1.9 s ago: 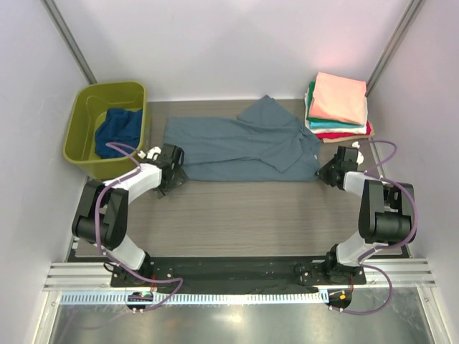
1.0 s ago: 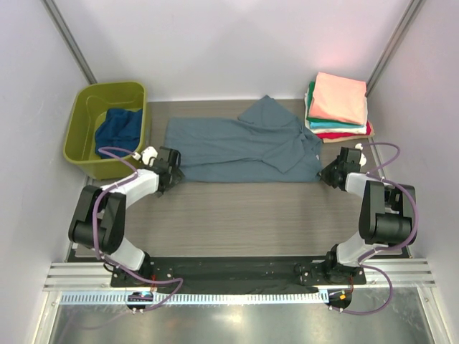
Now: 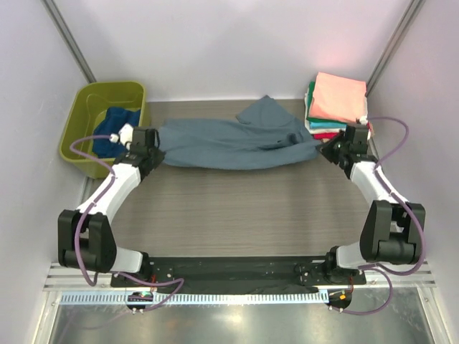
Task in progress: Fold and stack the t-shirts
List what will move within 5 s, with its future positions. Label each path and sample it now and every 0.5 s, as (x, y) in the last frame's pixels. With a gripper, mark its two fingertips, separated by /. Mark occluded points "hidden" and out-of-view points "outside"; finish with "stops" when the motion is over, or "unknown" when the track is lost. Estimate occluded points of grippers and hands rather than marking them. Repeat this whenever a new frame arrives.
grey-blue t-shirt: (240, 140) (241, 151) (243, 154) (245, 166) stops
olive green plastic bin: (105, 128) (110, 127) (111, 129) (120, 136) (118, 134) (109, 122) (111, 118) (118, 118) stops
crumpled dark blue t-shirt: (116, 132) (120, 130) (122, 133) (130, 141) (128, 140) (119, 127) (121, 123) (127, 123) stops
robot's left gripper: (160, 157)/(160, 157) (157, 175)/(157, 175) (158, 178)/(158, 178) (156, 197)/(166, 186) (163, 183)/(176, 173) (168, 143)/(178, 133) (161, 132)/(173, 118) (147, 172)/(166, 161) (136, 183)/(157, 174) (134, 183)/(154, 174) (139, 182)/(159, 172)
robot's right gripper: (319, 148)/(319, 149) (318, 184)/(319, 185) (321, 187)/(321, 188) (322, 190)/(335, 209) (316, 171)/(333, 188) (299, 154)/(318, 167) (273, 107)/(293, 113) (271, 108)/(291, 109) (267, 108)/(282, 108) (270, 110)/(270, 110) (287, 103)/(287, 103)

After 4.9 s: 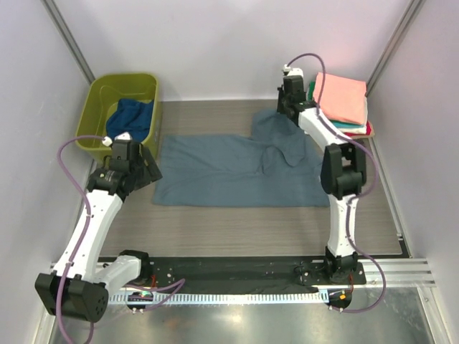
grey-blue t-shirt: (246, 166) (242, 171) (241, 176) (242, 179) (242, 179) (242, 171) (239, 161) (237, 167) (237, 172) (237, 173) (233, 171)
olive green plastic bin: (120, 118) (120, 119) (120, 119) (120, 119) (120, 119) (115, 120) (107, 121) stops
crumpled dark blue t-shirt: (129, 123) (129, 123) (129, 123) (129, 123) (129, 123) (125, 124) (118, 125) stops
robot's left gripper: (138, 184)/(158, 174) (159, 154)/(178, 144) (182, 136)/(199, 129) (185, 139)/(200, 133) (188, 141)/(196, 138) (186, 131)/(186, 131) (165, 115)/(165, 115) (166, 135)/(166, 135) (160, 141)/(160, 141) (151, 148)/(164, 139) (177, 168)/(189, 164)
robot's right gripper: (283, 106)/(283, 106) (299, 133)/(299, 133) (332, 142)/(332, 143) (329, 146)/(329, 146) (326, 146)/(327, 146) (317, 134)/(317, 134) (306, 111)/(306, 111) (305, 127)/(305, 127) (308, 155)/(308, 155) (300, 167)/(320, 177) (272, 165)/(290, 175)

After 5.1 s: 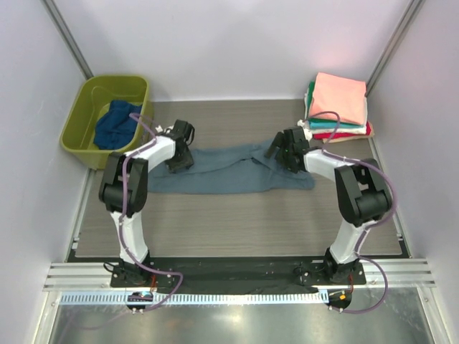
grey-blue t-shirt: (232, 171) (239, 171) (239, 173) (237, 173) (237, 173) (237, 173) (237, 173) (237, 173) (236, 172) (235, 162) (235, 150)
robot's left gripper: (176, 173)/(188, 168) (228, 210)/(239, 207) (215, 216)/(230, 214) (196, 215)/(214, 213) (201, 218)/(216, 216) (205, 233)/(217, 231) (209, 236)/(218, 234) (213, 237)/(213, 237) (204, 236)/(205, 236) (206, 194)/(206, 194) (205, 150)/(205, 150)
robot's right gripper: (266, 156)/(284, 167) (237, 114)/(253, 122) (226, 115)/(241, 119) (224, 119)/(242, 117) (264, 188)/(283, 192) (255, 230)/(269, 233) (257, 237)/(265, 239) (265, 241)/(265, 242) (266, 239)/(267, 239) (257, 202)/(258, 202) (260, 158)/(261, 158)

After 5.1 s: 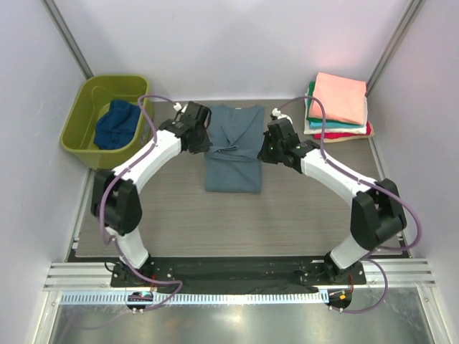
robot's left gripper: (206, 149)/(206, 149) (211, 143)/(211, 143) (202, 123)/(214, 117) (189, 156)/(201, 150) (188, 180)/(200, 175) (189, 188)/(200, 183) (198, 189)/(208, 183) (203, 186)/(211, 182) (206, 186)/(210, 183) stops
robot's right gripper: (260, 156)/(261, 156) (262, 153)/(262, 153) (253, 117)/(269, 122) (247, 166)/(264, 169) (252, 186)/(268, 189) (249, 186)/(262, 189) (250, 185)/(257, 187) (251, 185)/(260, 187) (252, 187)/(261, 189) (254, 189)/(264, 191) (258, 191)/(258, 191)

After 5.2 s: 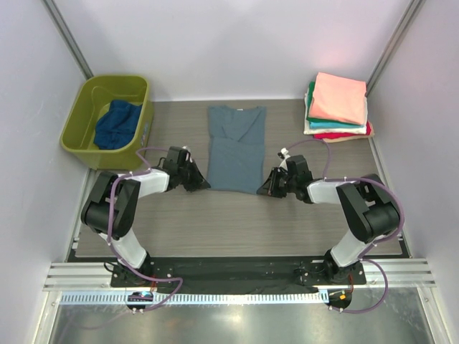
grey-blue t-shirt: (236, 150) (234, 166) (232, 182) (231, 176) (229, 172) (229, 167) stops
robot's left gripper: (209, 186)/(209, 186) (209, 191)/(209, 191) (203, 210)/(203, 210) (202, 184)/(202, 184) (195, 155)/(195, 155) (200, 141)/(200, 141) (205, 137)/(205, 137) (193, 121)/(204, 114) (201, 151)/(205, 149) (212, 173)/(213, 172) (199, 169)/(206, 167)
robot's right gripper: (259, 193)/(259, 193) (267, 201)/(267, 201) (271, 215)/(271, 215) (269, 186)/(270, 186) (262, 157)/(263, 157) (262, 149)/(263, 149) (261, 148)/(261, 148) (260, 129)/(277, 132) (212, 159)/(222, 159) (220, 181)/(226, 182) (226, 183)/(240, 184)

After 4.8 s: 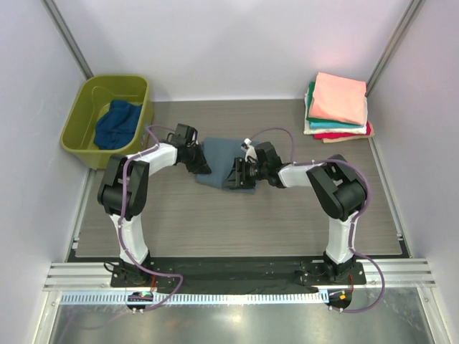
grey-blue t-shirt: (229, 164) (226, 166) (226, 166) (225, 166) (217, 168) (245, 151) (283, 125) (306, 99) (315, 84) (323, 83) (334, 87)
robot's left gripper: (208, 172)/(210, 171) (196, 148)/(208, 147) (165, 170)/(180, 171) (161, 172)/(176, 173) (161, 172)/(175, 173) (160, 172)/(173, 173) (160, 173)/(172, 174) (161, 175)/(172, 176) stops
robot's right gripper: (223, 186)/(231, 187) (239, 155)/(257, 157) (252, 153)/(270, 158) (241, 149)/(253, 154) (240, 158)/(241, 158) (258, 133)/(258, 133) (292, 105)/(293, 104) (316, 78)/(317, 78) (330, 57)/(332, 57) (339, 60)/(340, 60) (355, 63)/(356, 63)

